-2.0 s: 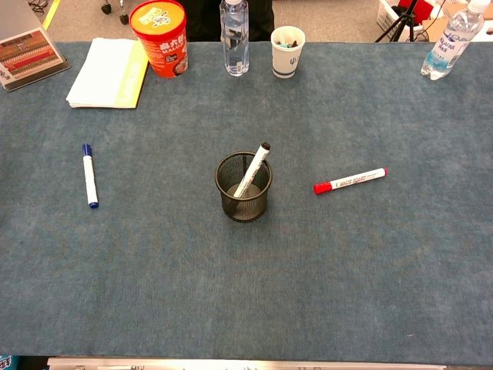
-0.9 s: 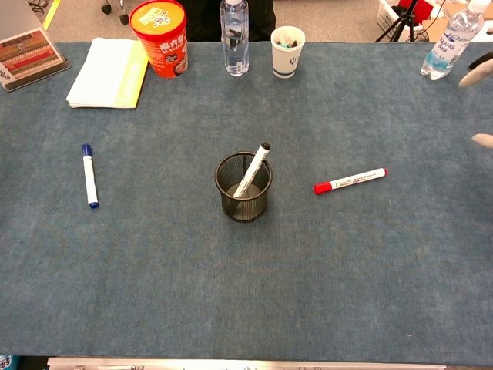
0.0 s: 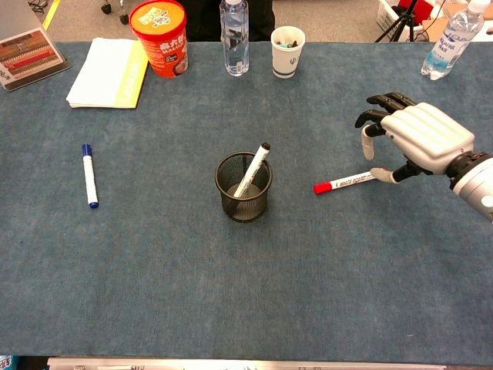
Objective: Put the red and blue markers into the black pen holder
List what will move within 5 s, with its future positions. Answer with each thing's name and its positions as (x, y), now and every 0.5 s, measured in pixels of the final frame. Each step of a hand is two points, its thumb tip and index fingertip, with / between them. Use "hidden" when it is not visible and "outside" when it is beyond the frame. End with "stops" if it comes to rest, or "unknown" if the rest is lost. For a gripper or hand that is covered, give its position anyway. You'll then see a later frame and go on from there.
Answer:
red-capped marker: (350, 181) (350, 181) (350, 181) (350, 181) (343, 170) (310, 135) (261, 136) (241, 168) (234, 183) stops
right robot hand: (371, 171)/(370, 158) (348, 184)/(344, 172) (337, 193)/(332, 178) (337, 191)/(332, 180) (330, 180)/(325, 169) (296, 140)/(292, 125) (253, 139)/(248, 120) (231, 172)/(226, 156) (236, 165)/(204, 87) (335, 98)/(310, 35) (424, 70)/(406, 12)

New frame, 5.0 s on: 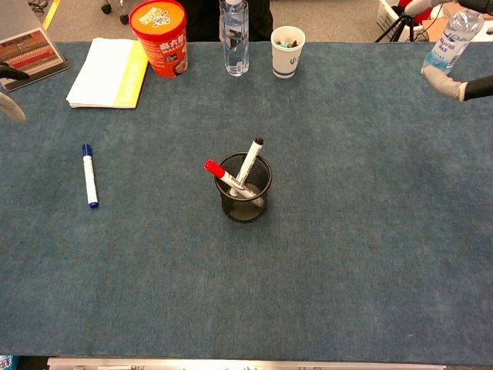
left robot hand: (0, 152)/(23, 119) (43, 173)/(67, 153) (62, 183)/(83, 168) (74, 200)/(95, 188) (81, 200)/(101, 189) (84, 202)/(103, 192) (86, 204)/(101, 194) (88, 205)/(99, 196) (91, 205)/(100, 197) (93, 205)/(102, 198) (94, 203)/(102, 196)
right robot hand: (424, 70)/(406, 12) (439, 72)/(422, 13) (440, 76)/(423, 20) (443, 80)/(426, 26) (449, 80)/(435, 26) (454, 78)/(440, 26) (461, 76)/(446, 24) (467, 75)/(452, 22) (475, 73)/(460, 19) (482, 70)/(468, 16) (487, 68)/(474, 12)

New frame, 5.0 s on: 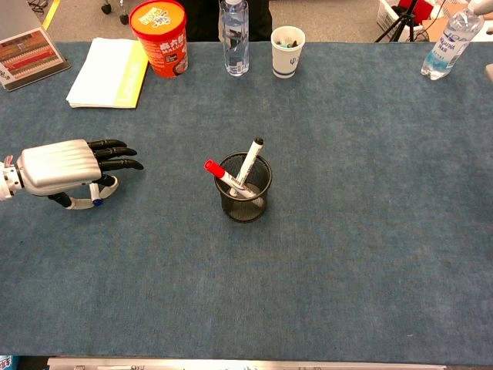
blue-capped marker: (92, 174) (93, 172) (88, 156) (103, 150) (129, 148) (161, 146) (195, 134) (221, 135) (241, 146) (240, 153) (248, 179)
left robot hand: (94, 203)/(102, 196) (92, 199)/(99, 193) (87, 181)/(94, 170) (97, 156)/(101, 142) (121, 141)/(126, 125) (156, 129)/(160, 113) (193, 111)/(195, 97) (222, 108)/(222, 95) (244, 119)/(244, 106) (239, 131)/(247, 117) (188, 140)/(216, 79)
right robot hand: (487, 68)/(474, 12) (490, 65)/(479, 7) (478, 64)/(465, 9) (470, 63)/(457, 9) (471, 59)/(458, 6) (468, 59)/(455, 7) (462, 58)/(449, 6) (466, 55)/(453, 3) (475, 51)/(464, 0) (477, 51)/(467, 0) (489, 51)/(481, 0)

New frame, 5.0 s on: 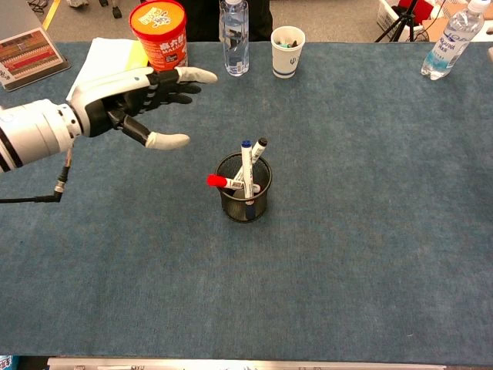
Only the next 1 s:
left robot hand: (188, 140)/(216, 79) (73, 127)/(87, 69) outside

